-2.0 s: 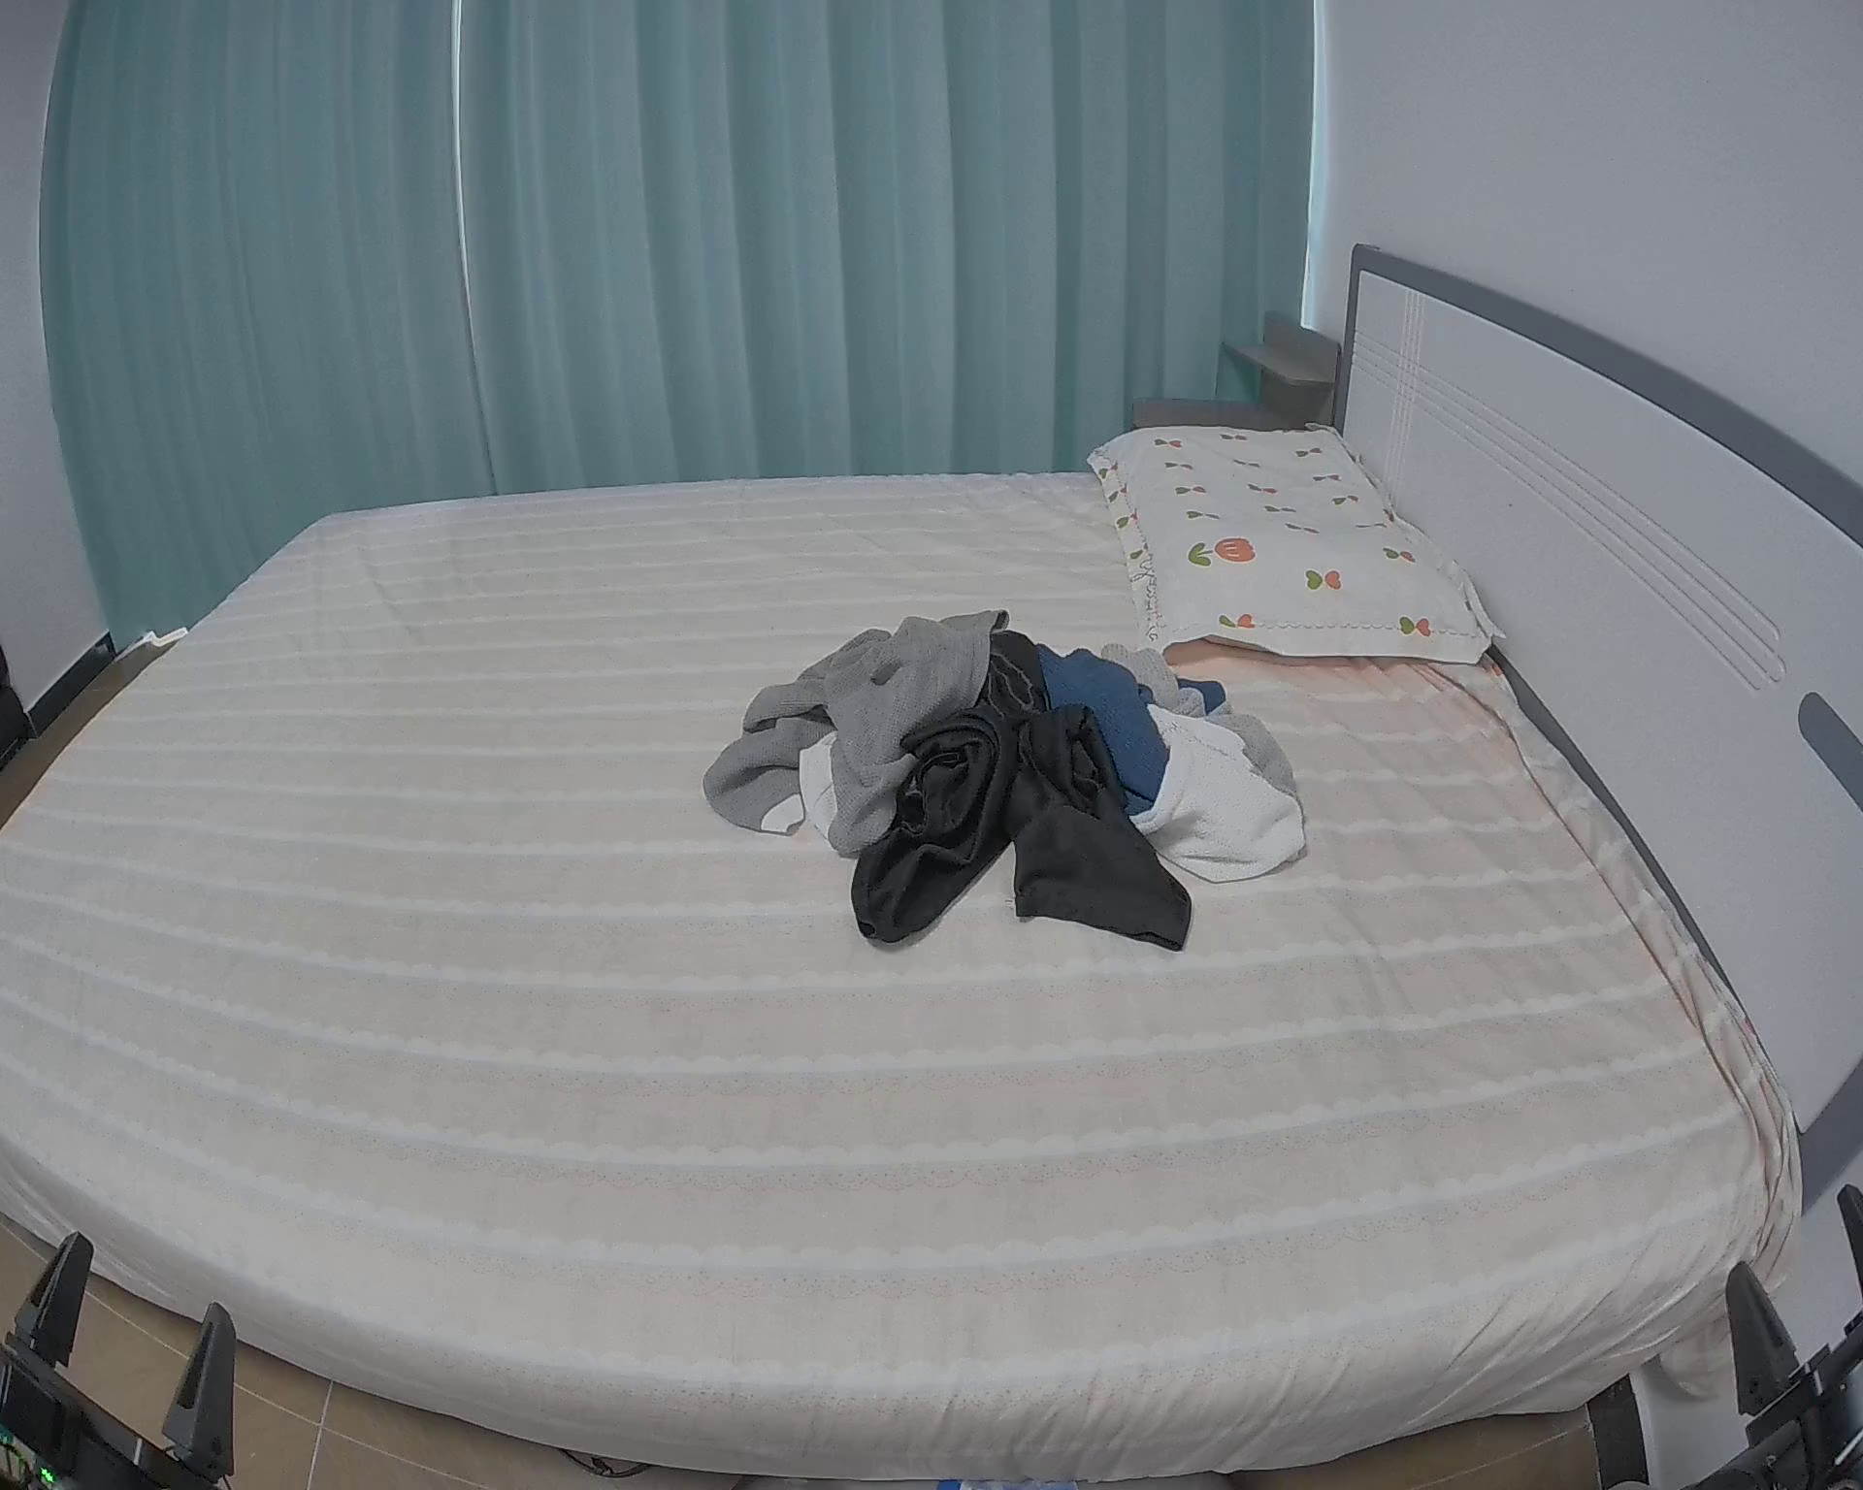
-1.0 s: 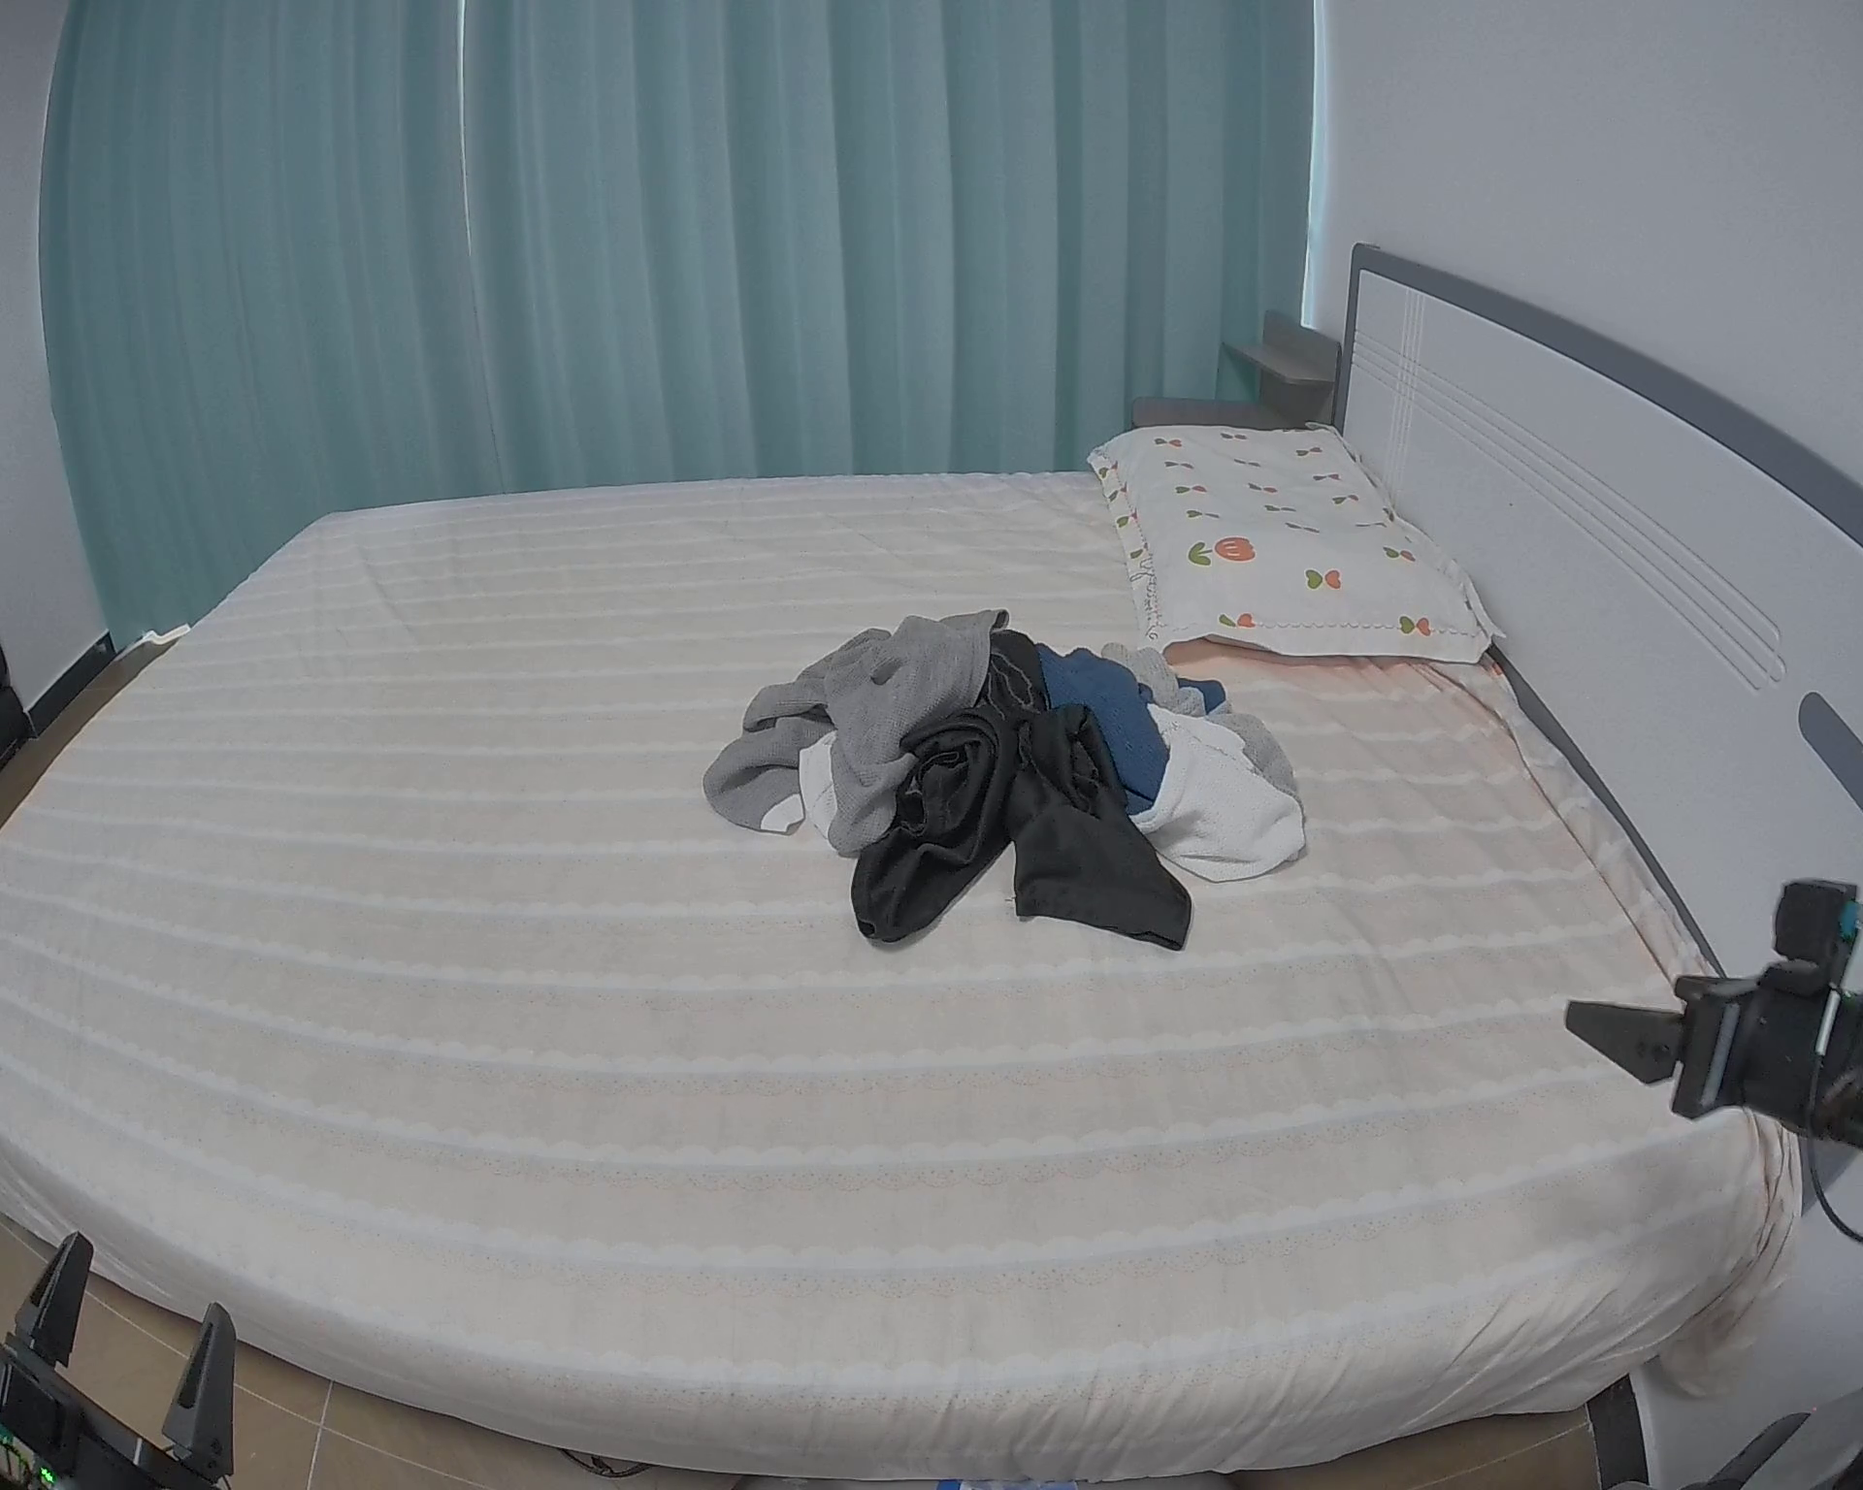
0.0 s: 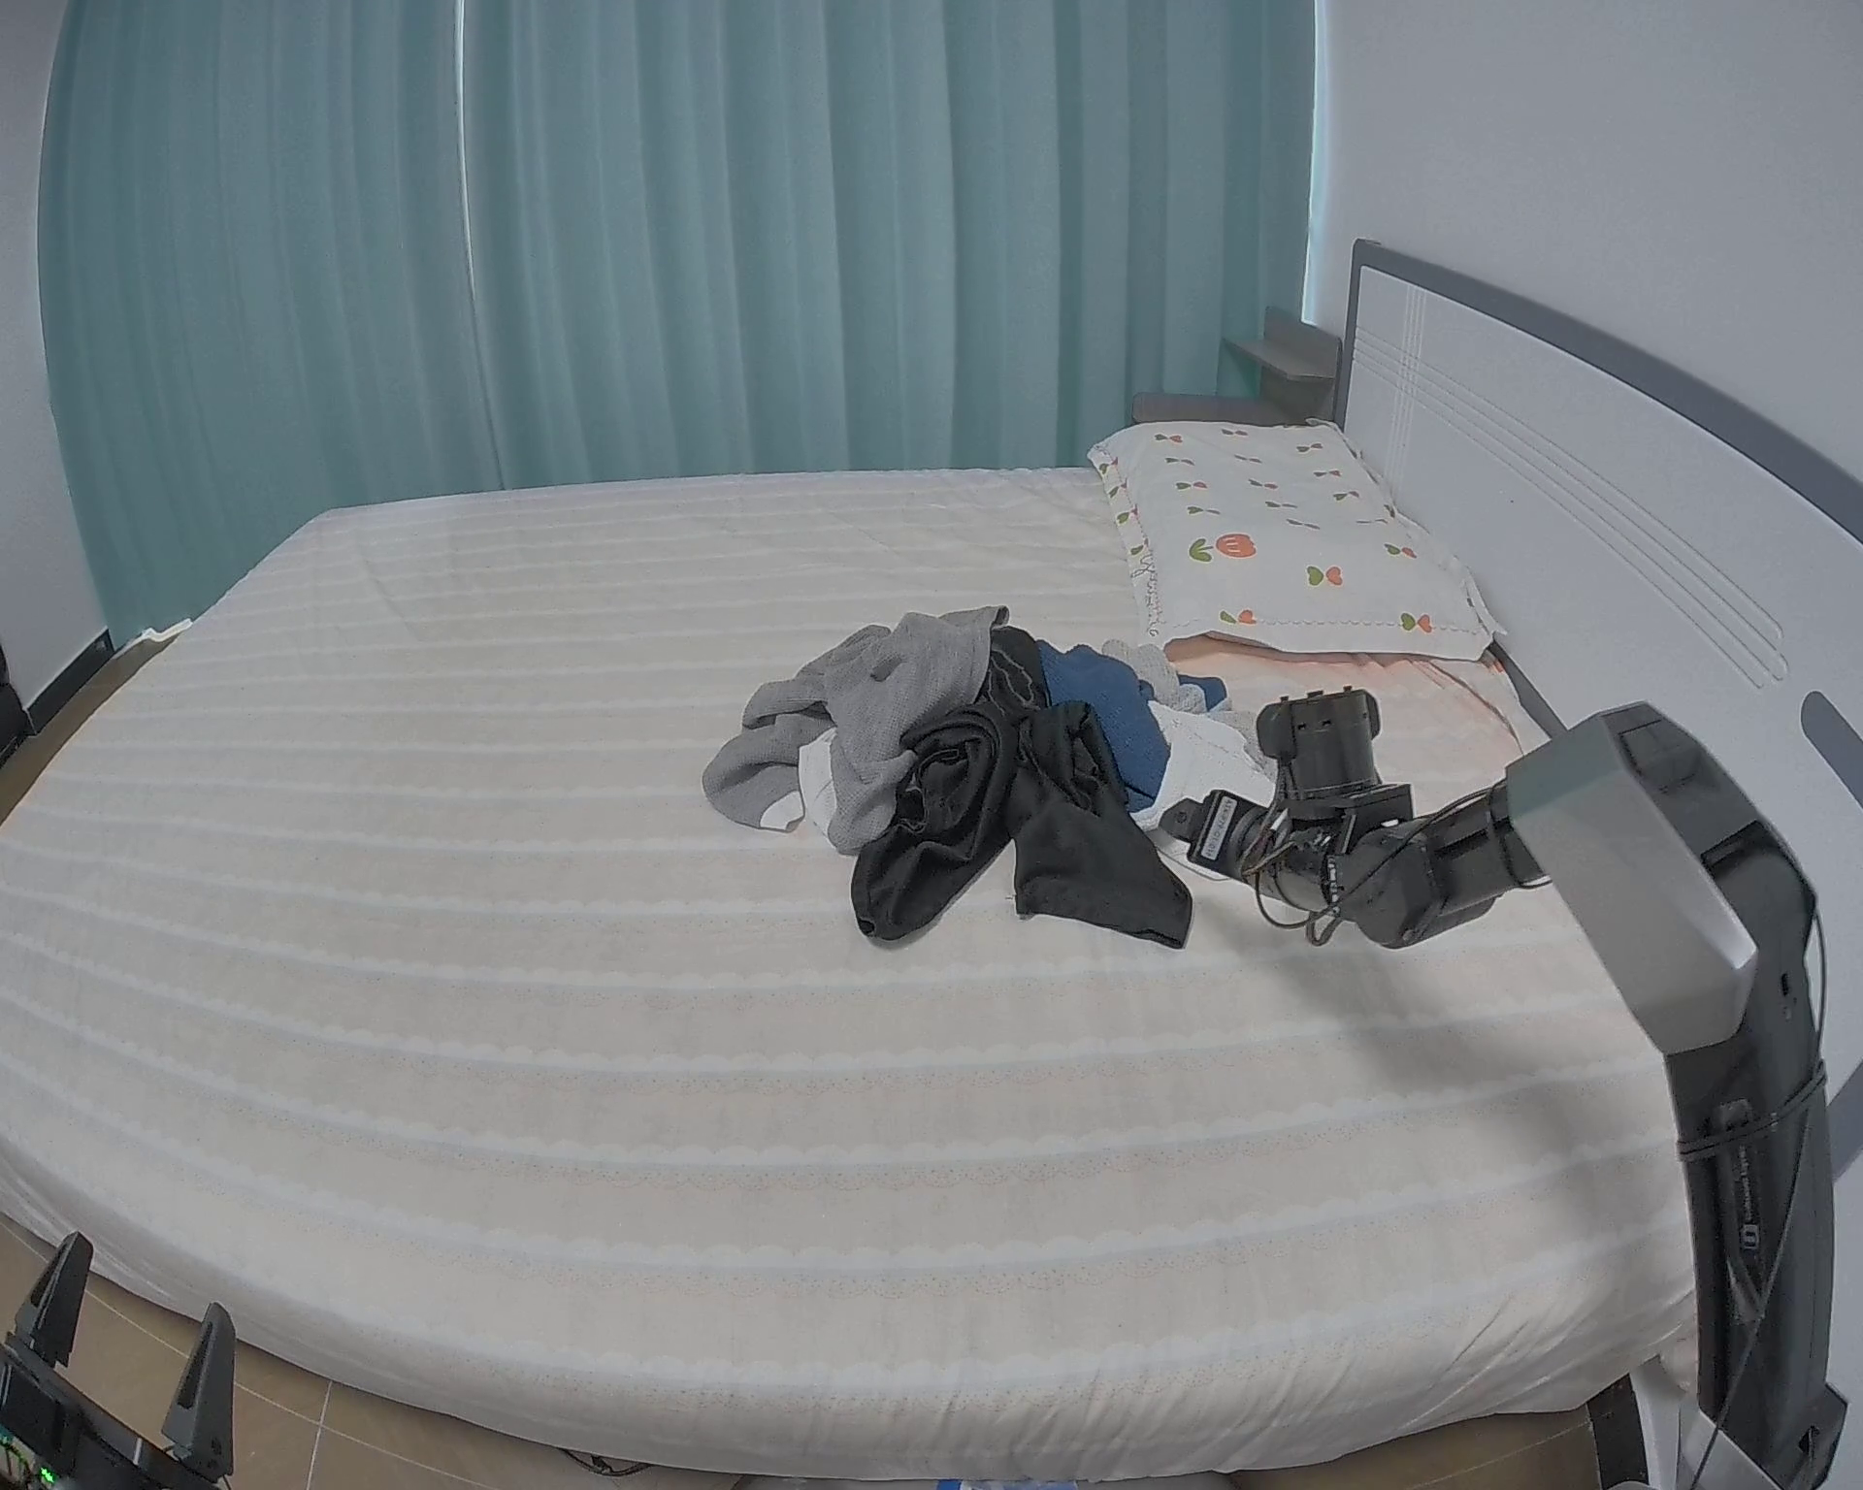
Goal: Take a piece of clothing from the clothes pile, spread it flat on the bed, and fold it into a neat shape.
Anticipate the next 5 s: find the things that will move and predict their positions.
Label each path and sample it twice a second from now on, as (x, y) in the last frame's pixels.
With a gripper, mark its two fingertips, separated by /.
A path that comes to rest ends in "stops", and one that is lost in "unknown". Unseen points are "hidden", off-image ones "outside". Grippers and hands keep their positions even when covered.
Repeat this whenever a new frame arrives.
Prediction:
black T-shirt: (1019, 821) (1019, 821) (1019, 821) (1018, 823) (1022, 843) (1079, 871) (1143, 870) (1155, 879) (1154, 879) (1153, 879) (1163, 861)
robot's left gripper: (89, 1241)/(220, 1311) (89, 1241)/(220, 1311) (89, 1241)/(220, 1311) (89, 1241)/(220, 1311) (89, 1241)/(220, 1311) (89, 1241)/(221, 1311) (25, 1171)/(134, 1259) (147, 1102)/(257, 1191) (443, 1032)/(584, 1111) (750, 990)/(926, 1022) (873, 991)/(1028, 994)
robot's right gripper: (1166, 815)/(1267, 863) (1124, 845)/(1212, 905) (1130, 872)/(1166, 896) (1144, 897)/(1149, 901) (1164, 903)/(1169, 907) (1244, 640)/(1247, 647) (1322, 539)/(1324, 548) (1295, 605)/(1298, 614) (1279, 624)/(1282, 632) (1294, 578)/(1296, 586) (1315, 497)/(1317, 507)

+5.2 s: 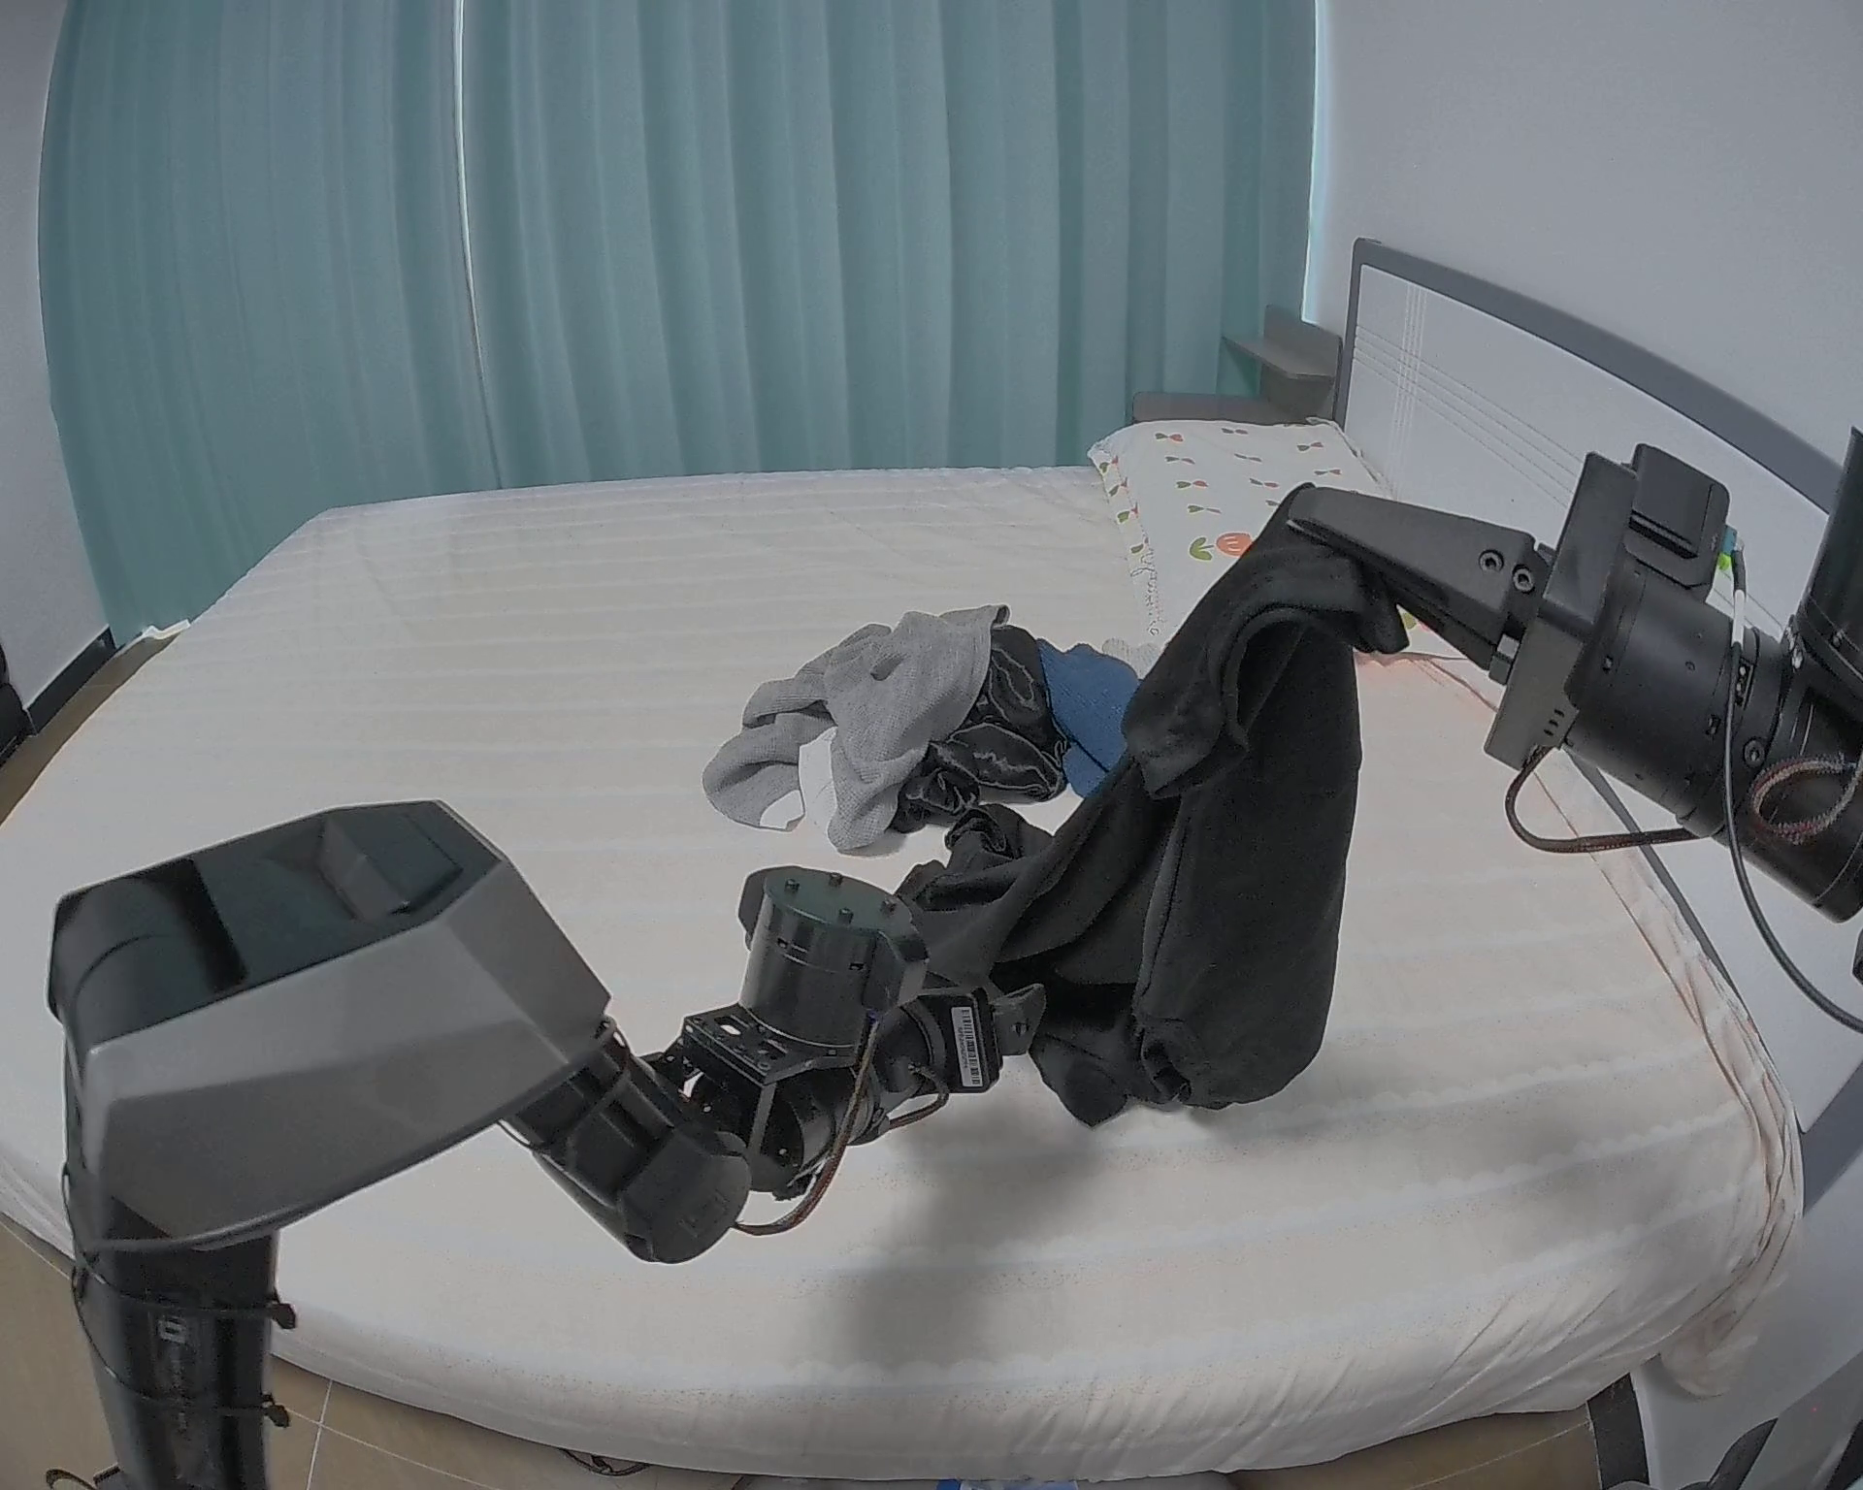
black T-shirt: (1170, 850) (1178, 846) (1157, 895) (1100, 907) (1040, 960) (999, 1028) (977, 1023) (976, 1015) (1011, 1023) (1045, 1030) (1080, 1037)
robot's left gripper: (883, 1004)/(1029, 993) (871, 1014)/(992, 996) (870, 977)/(878, 974) (805, 781)/(814, 774) (781, 875)/(789, 867) (773, 971)/(779, 963) (762, 973)/(769, 964) (742, 955)/(748, 947) stops
robot's right gripper: (1320, 466)/(1321, 476) (1326, 426)/(1327, 437) (1277, 549)/(1280, 558) (1209, 501)/(1212, 509) (1214, 748)/(1217, 754) (1181, 860)/(1186, 865) (1179, 862)/(1183, 868) (1183, 853)/(1187, 859) (1183, 837)/(1187, 842) (1188, 826)/(1192, 832) (1195, 817)/(1199, 822)

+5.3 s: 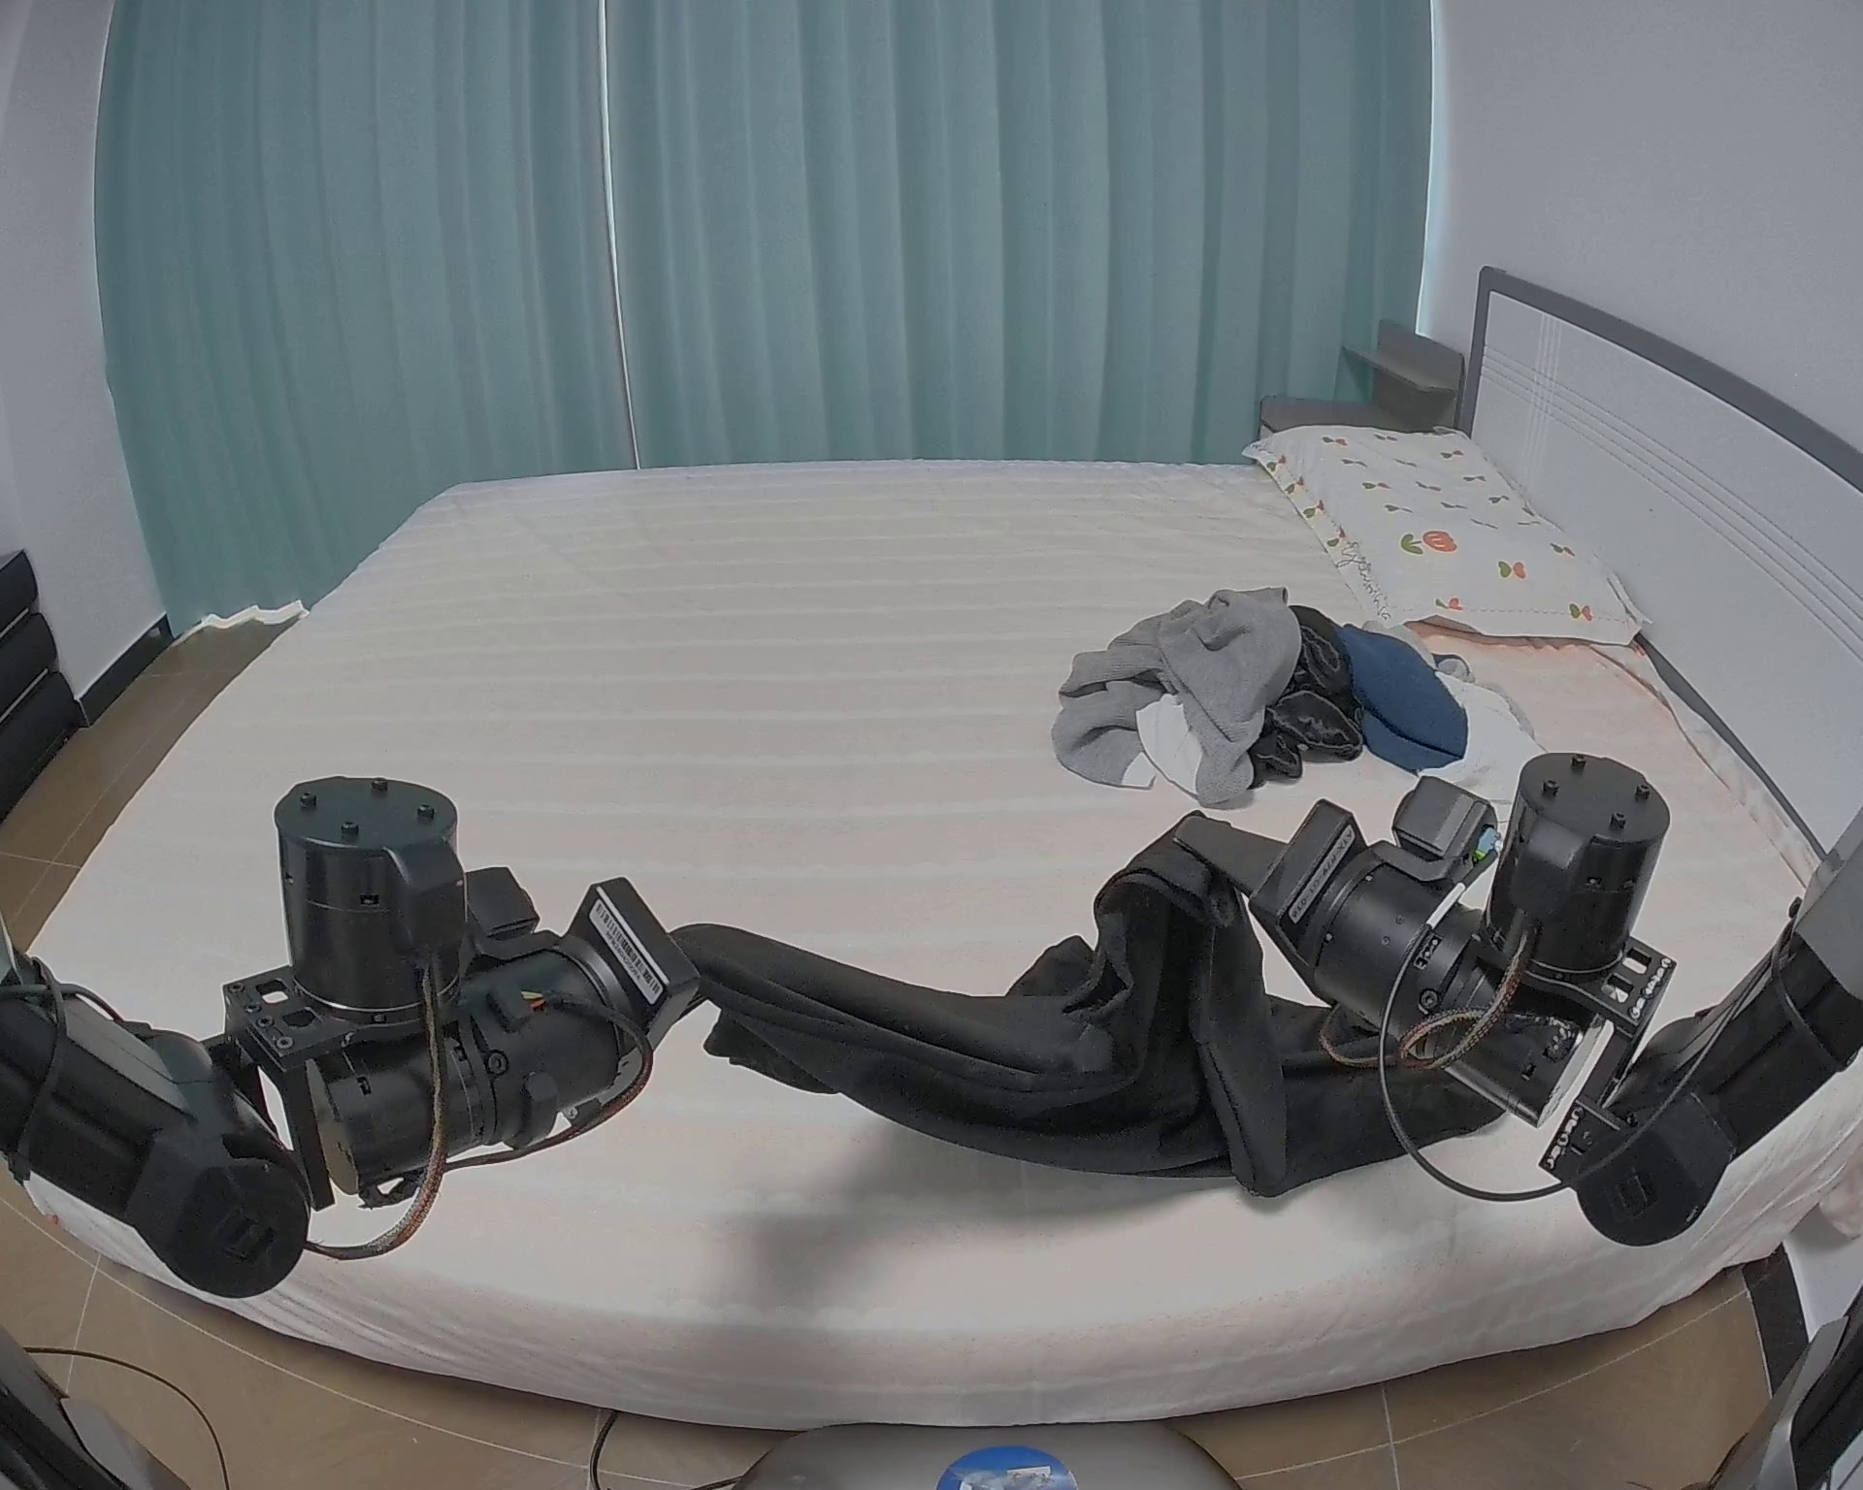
black T-shirt: (1100, 1042) (1104, 1046) (1108, 1050) (1112, 1053) (1121, 1062) (1098, 917) (1075, 771) (1062, 778) (1049, 886) (1023, 993) (998, 1099)
robot's left gripper: (737, 963)/(744, 954) (735, 960)/(742, 952) (731, 957)/(737, 949) (699, 946)/(704, 937) (693, 983)/(699, 975) (621, 1019)/(627, 1011) (485, 701)/(490, 688) (584, 562)/(590, 550) (685, 658)/(692, 650) (717, 815)/(723, 808) (691, 896)/(762, 812)
robot's right gripper: (1197, 811)/(1201, 817) (1200, 806)/(1204, 812) (1204, 800)/(1208, 805) (1221, 809)/(1225, 815) (1288, 834)/(1292, 839) (1457, 796)/(1459, 802) (1715, 228)/(1715, 240) (1521, 190)/(1524, 199) (1352, 361)/(1356, 368) (1249, 595)/(1254, 600) (1190, 682)/(1259, 747)

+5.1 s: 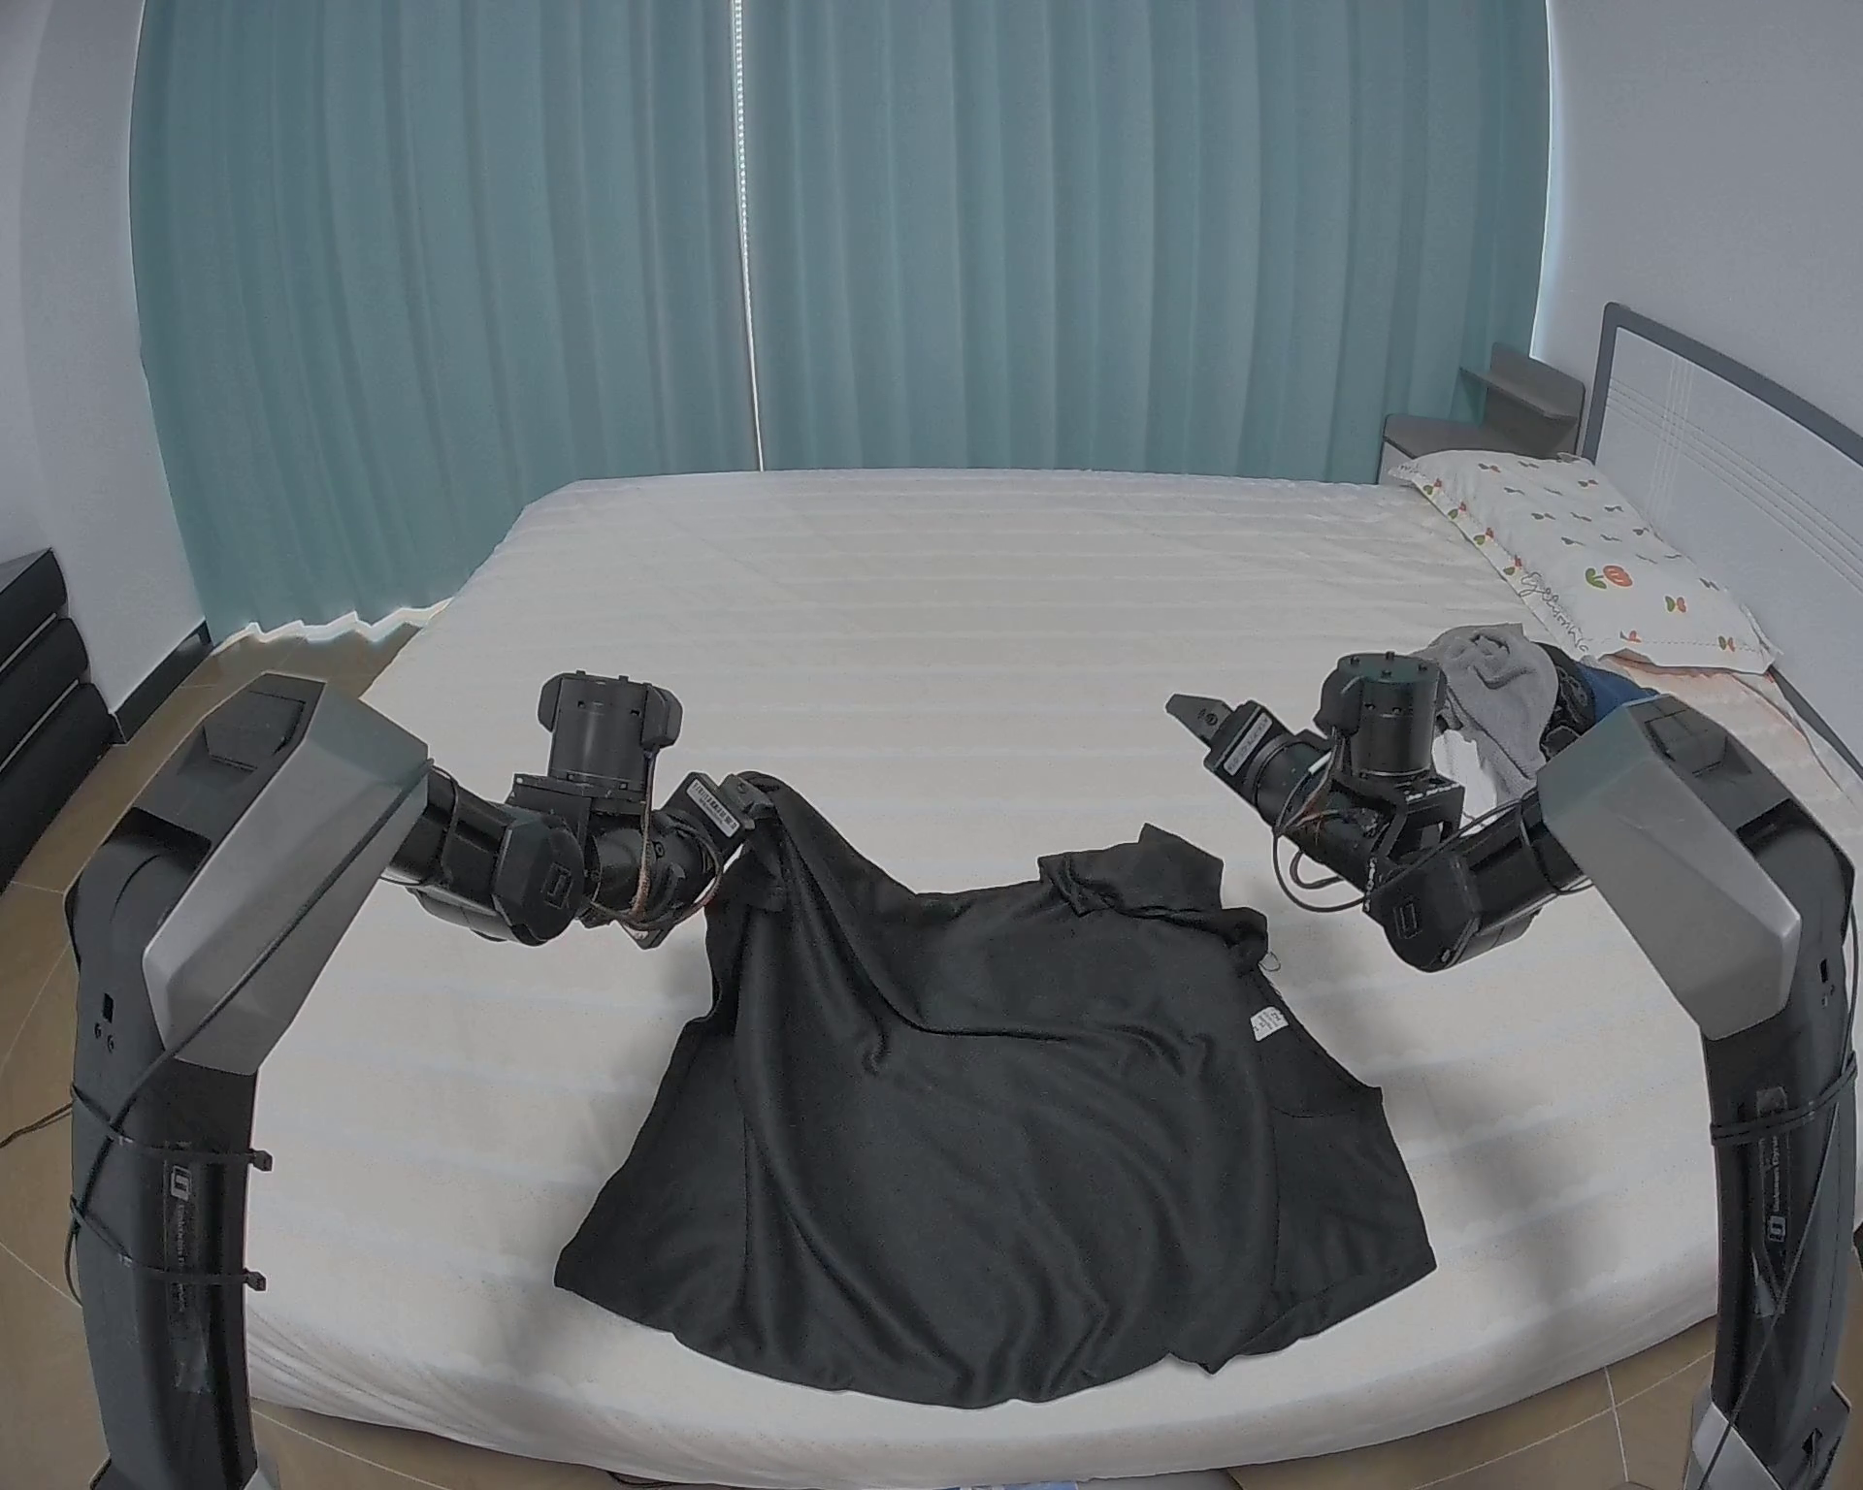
robot's left gripper: (689, 911)/(767, 815) (629, 874)/(687, 770) (638, 956)/(698, 851) (615, 1006)/(670, 892) (602, 1020)/(652, 903) stops
robot's right gripper: (1183, 708)/(1262, 779) (1231, 784)/(1295, 867) (1213, 804)/(1282, 888) (1140, 830)/(1217, 910) (1115, 826)/(1193, 903) (1180, 842)/(1184, 846) (1231, 765)/(1234, 770) (1169, 763)/(1230, 832) (1093, 807)/(1172, 885) (1087, 813)/(1162, 891) (1136, 822)/(1140, 826)

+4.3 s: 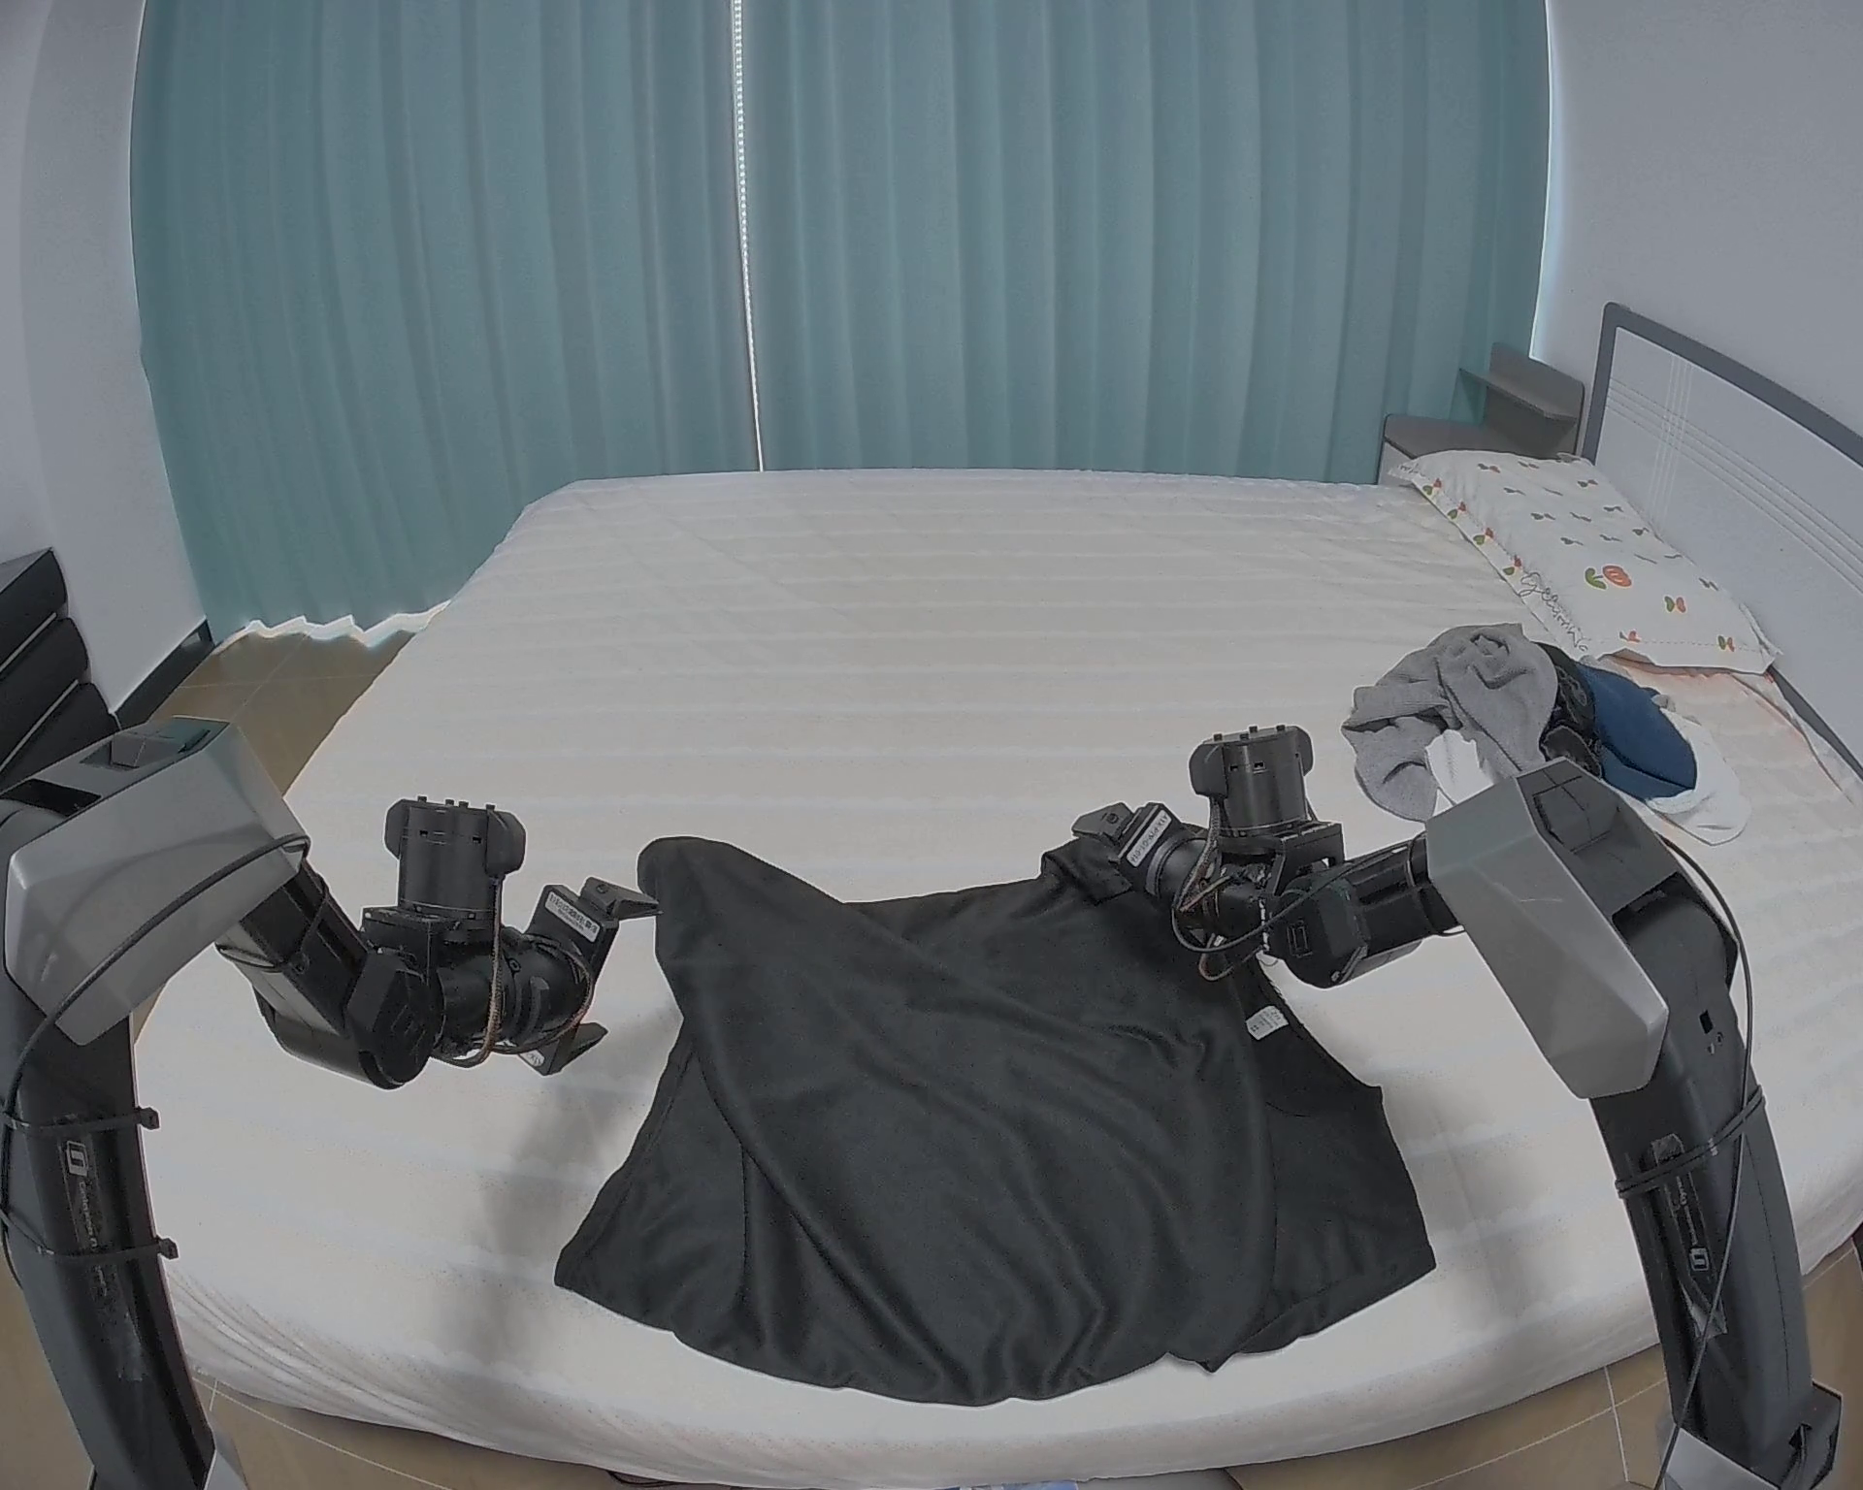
black T-shirt: (981, 1117) (981, 1117) (981, 1117) (981, 1117) (981, 1097) (977, 1064) (959, 1036) (927, 1038) (923, 1002) stops
robot's left gripper: (602, 1029)/(653, 912) (602, 1025)/(652, 909) (602, 1028)/(652, 912) (598, 1036)/(651, 922) (587, 1077)/(648, 966) (591, 1153)/(656, 1044) (591, 1159)/(658, 1050) (563, 1177)/(630, 1067) (544, 1167)/(617, 1065) (541, 1129)/(608, 1051) (526, 1096)/(531, 1091)
robot's right gripper: (1087, 812)/(1165, 890) (1121, 852)/(1132, 864) (1144, 757)/(1148, 762) (1124, 774)/(1198, 851) (1197, 905)/(1277, 985) (1247, 979)/(1324, 1060) (1256, 988)/(1334, 1069) (1243, 1019)/(1326, 1095) (1242, 1025)/(1325, 1100) (1239, 1029)/(1322, 1104) (1255, 1044)/(1340, 1113)

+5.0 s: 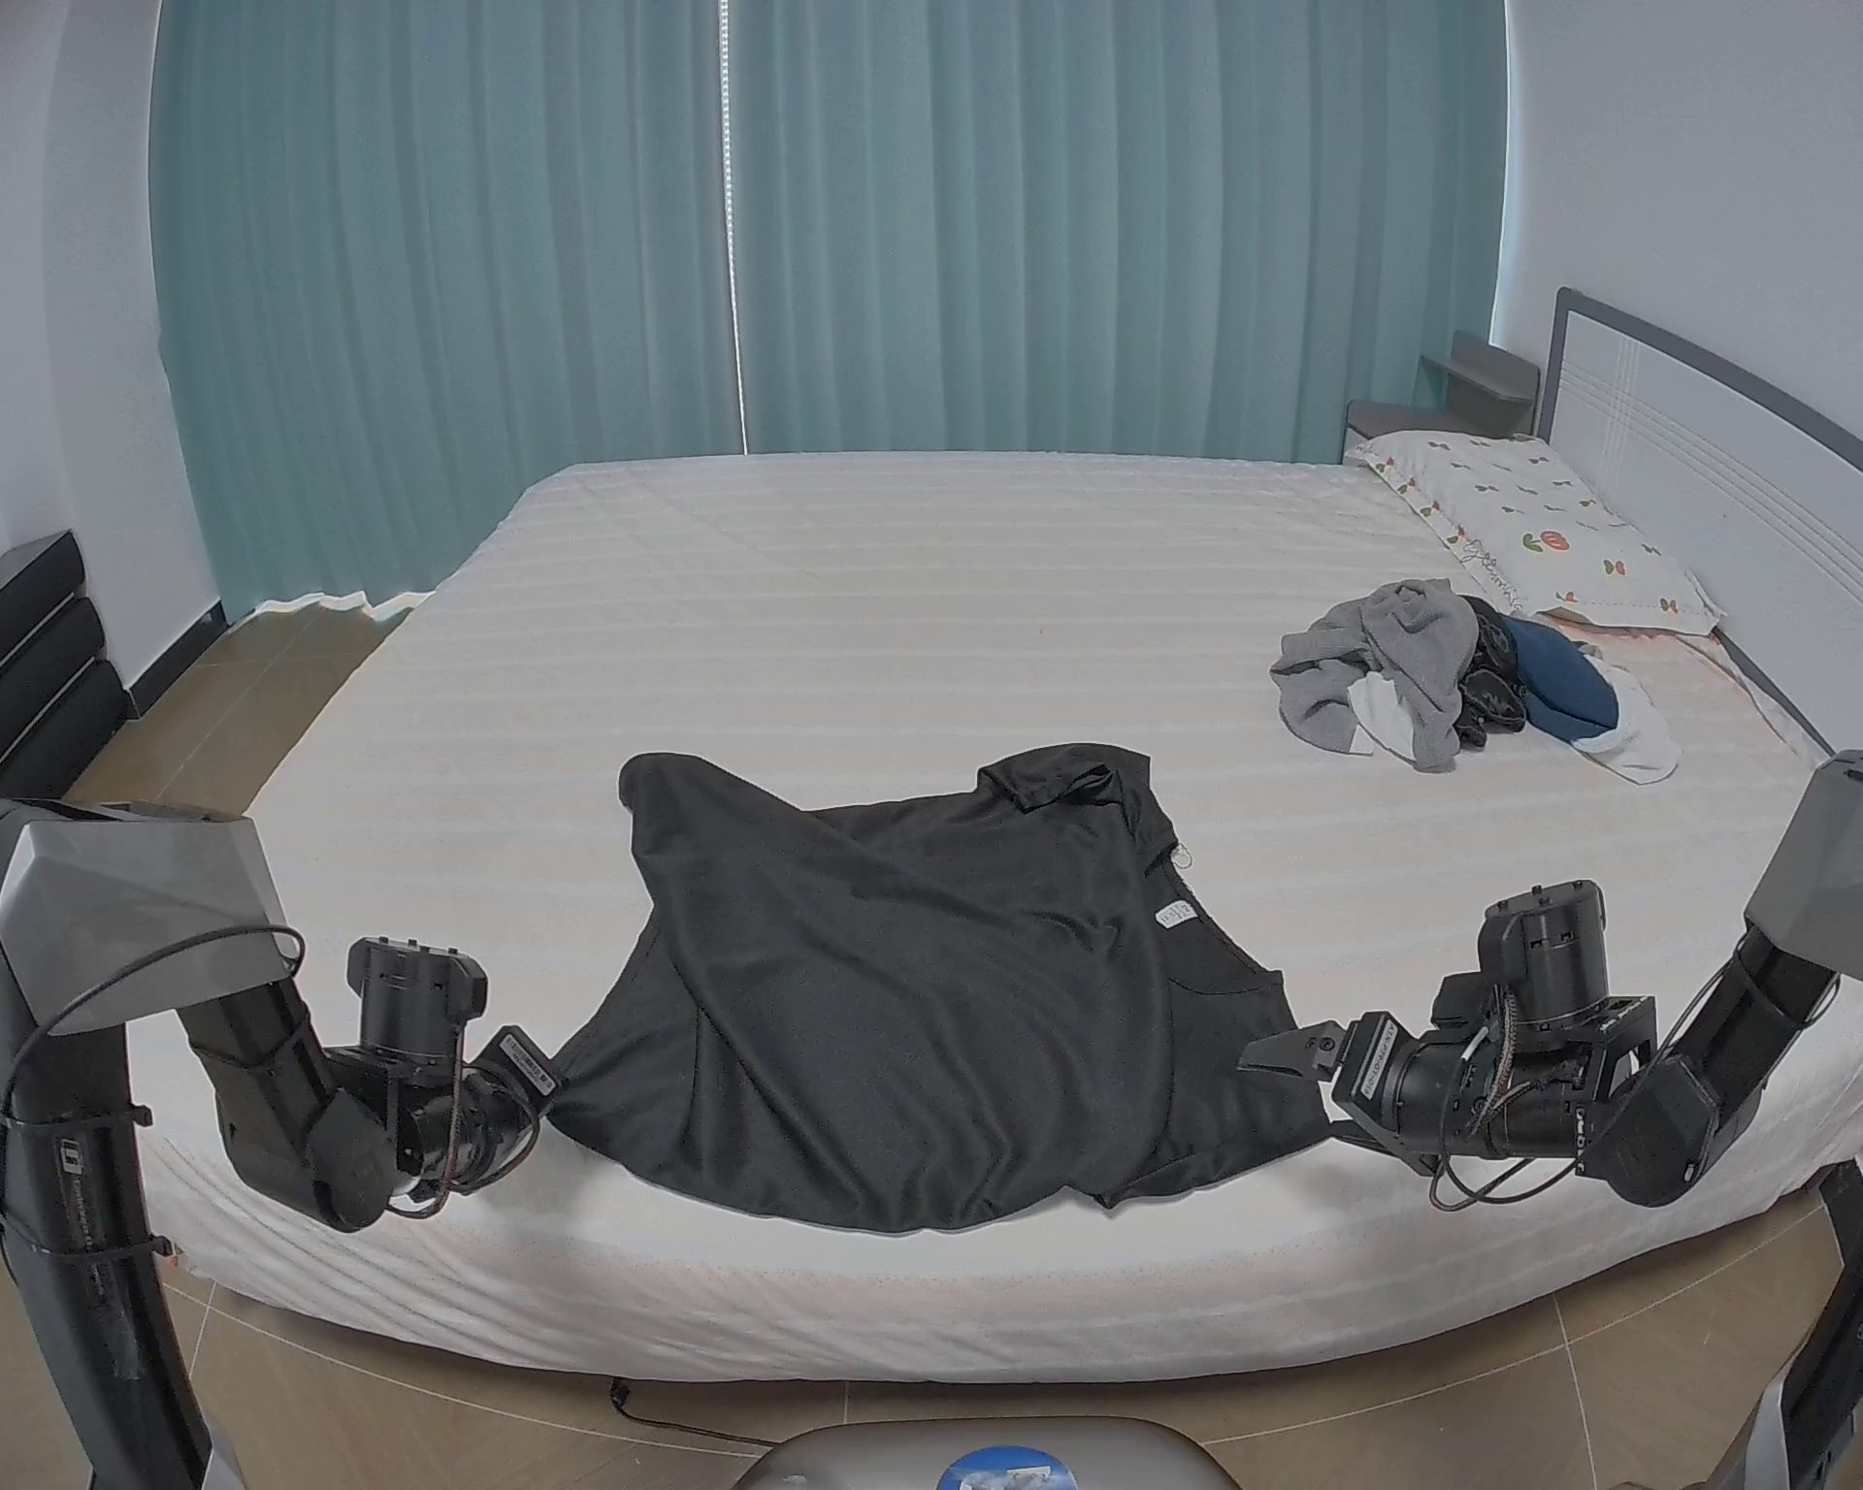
black T-shirt: (923, 992) (914, 984) (905, 984) (897, 963) (897, 922) (892, 921) (888, 920) (888, 920) (888, 920) (890, 925) (903, 952)
robot's left gripper: (526, 1096)/(531, 1091) (434, 1044)/(438, 1039) (427, 1045)/(432, 1040) (440, 1044)/(445, 1039) (445, 1016)/(449, 1011) (455, 1038)/(459, 1033) (457, 1043)/(461, 1038) (457, 1049)/(462, 1044) (458, 1050)/(462, 1045) (458, 1052)/(462, 1047) (447, 1082)/(452, 1077)
robot's right gripper: (1255, 1044)/(1340, 1113) (1264, 1032)/(1349, 1091) (1255, 1045)/(1271, 1055) (1245, 917)/(1249, 921) (1225, 809)/(1229, 812) (1210, 798)/(1219, 806) (1198, 803)/(1274, 871) (1156, 912)/(1237, 980) (1120, 934)/(1186, 986) (1163, 969)/(1167, 972) (1282, 1009)/(1287, 1013)

